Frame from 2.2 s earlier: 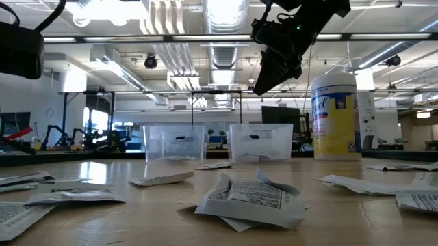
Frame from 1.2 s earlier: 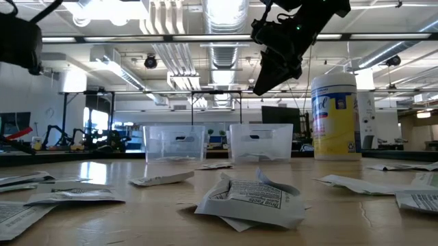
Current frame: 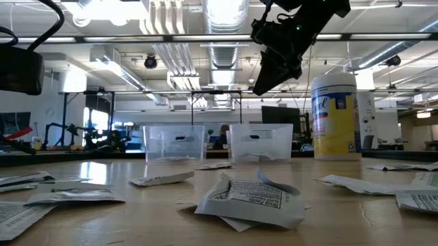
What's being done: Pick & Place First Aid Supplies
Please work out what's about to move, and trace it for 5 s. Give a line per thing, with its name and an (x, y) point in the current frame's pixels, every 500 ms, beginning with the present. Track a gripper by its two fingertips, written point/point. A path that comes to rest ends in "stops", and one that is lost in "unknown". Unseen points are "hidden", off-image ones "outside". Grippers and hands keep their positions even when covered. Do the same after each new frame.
white first aid packet: hidden hidden hidden hidden hidden hidden (60, 94) (121, 90) (159, 76) (166, 88) (172, 101)
robot's left gripper: outside outside outside outside outside outside (86, 81)/(86, 81) (127, 77)/(127, 77) (155, 65)/(155, 65) (163, 58)/(163, 58) (165, 84)/(165, 84)
robot's right gripper: (255, 93)/(257, 94) (255, 93)/(257, 94) (255, 93)/(257, 94) (255, 93)/(257, 94) (255, 93)/(257, 94) (255, 93)/(257, 94) (256, 88)/(258, 90) (270, 86)/(271, 89) (283, 88)/(284, 91) (277, 91)/(278, 93) (276, 94)/(277, 96)

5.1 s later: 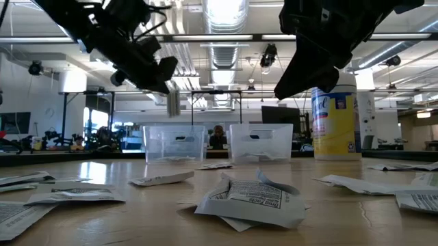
white first aid packet: (173, 103) (174, 128) (175, 157) stops
robot's left gripper: (167, 91)/(167, 91) (168, 116)/(168, 116) (167, 120)/(170, 120) (168, 110)/(173, 111) (173, 91)/(176, 89) (160, 86)/(160, 83) (145, 90)/(144, 86) (140, 97)/(138, 93) stops
robot's right gripper: (276, 94)/(277, 97) (276, 94)/(277, 97) (276, 94)/(277, 97) (278, 94)/(278, 96) (302, 87)/(300, 91) (333, 106)/(331, 110) (401, 130)/(401, 131) outside (425, 137)/(424, 137) outside (434, 122)/outside

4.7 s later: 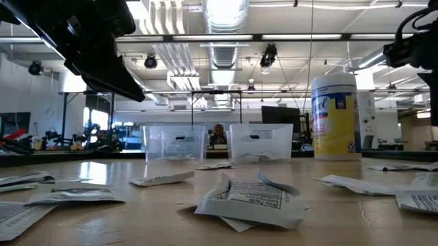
white first aid packet: (422, 166) (422, 166) (422, 166) (422, 166) (421, 166) (421, 165) (420, 164) (420, 161) (385, 108) (333, 78) (288, 54)
white printed sachet: (392, 167) (392, 167) (392, 167) (392, 167) (392, 167) (392, 167) (392, 165) (387, 162) (372, 150) (386, 161) (396, 170)
robot's right gripper: outside (433, 128)/outside outside outside outside (437, 168)/outside outside outside (390, 107)/(393, 109) (332, 73)/(334, 75) (290, 52)/(292, 54)

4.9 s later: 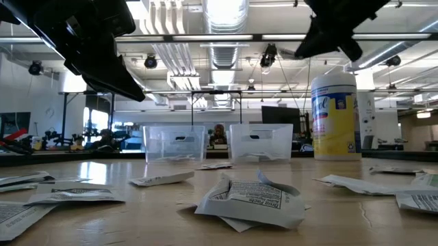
white first aid packet: (292, 54) (272, 55) (270, 89) (267, 123) (264, 156) stops
robot's left gripper: (140, 96)/(139, 93) (140, 96)/(139, 93) (139, 98)/(138, 94) (139, 98)/(138, 94) (139, 98)/(138, 94) (130, 104)/(127, 100) (131, 104)/(127, 99) (150, 80)/(146, 64) (162, 67)/(156, 49) (184, 107)/(180, 99) (185, 140)/(183, 144)
robot's right gripper: (295, 56)/(297, 58) (279, 56)/(281, 57) (272, 91)/(274, 91) (271, 110)/(273, 110) (271, 75)/(273, 76) (289, 74)/(290, 75) (316, 84)/(317, 86) (321, 90)/(322, 91) (317, 88)/(318, 89) stops

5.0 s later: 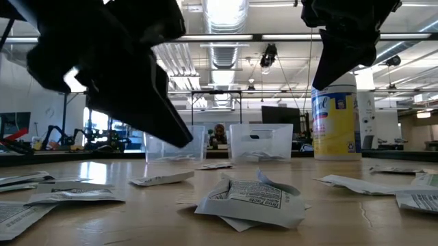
white packet with dark label: (162, 179) (162, 179) (163, 179) (161, 177) (153, 172) (150, 133) (155, 79) (160, 22) (170, 1) (174, 0) hidden
robot's left gripper: (185, 137)/(183, 141) (182, 161)/(181, 170) (183, 175)/(183, 187) (177, 184)/(177, 185) (169, 175)/(169, 175) (171, 133)/(171, 133) (171, 50)/(171, 50) outside outside outside outside
robot's right gripper: (316, 88)/(317, 89) (315, 87)/(316, 88) (314, 87)/(315, 88) (314, 87)/(315, 88) (314, 87)/(315, 88) (305, 73)/(306, 74) (291, 81)/(291, 82) (260, 20)/(258, 24) outside outside outside

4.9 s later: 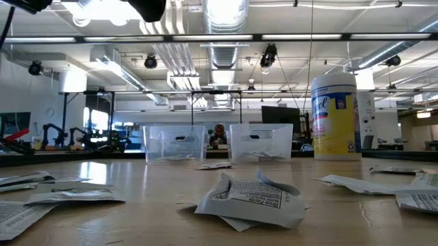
white packet with dark label: hidden hidden (208, 4) (222, 30) (236, 63) (237, 82) (248, 101) (257, 116) (265, 124) (271, 134) (273, 144)
robot's left gripper: outside outside outside outside (199, 18)/(195, 1) (164, 47)/(161, 38) (142, 77)/(138, 71) (129, 93)/(125, 89) (122, 93)/(117, 89) (94, 88)/(84, 81) (71, 98)/(60, 92)
robot's right gripper: outside outside outside (233, 20)/(233, 20) (244, 65)/(244, 65) (240, 79)/(240, 79) (246, 92)/(246, 92) (260, 113)/(260, 113) (265, 119)/(265, 119) (270, 125)/(271, 125) (266, 123)/(272, 123)

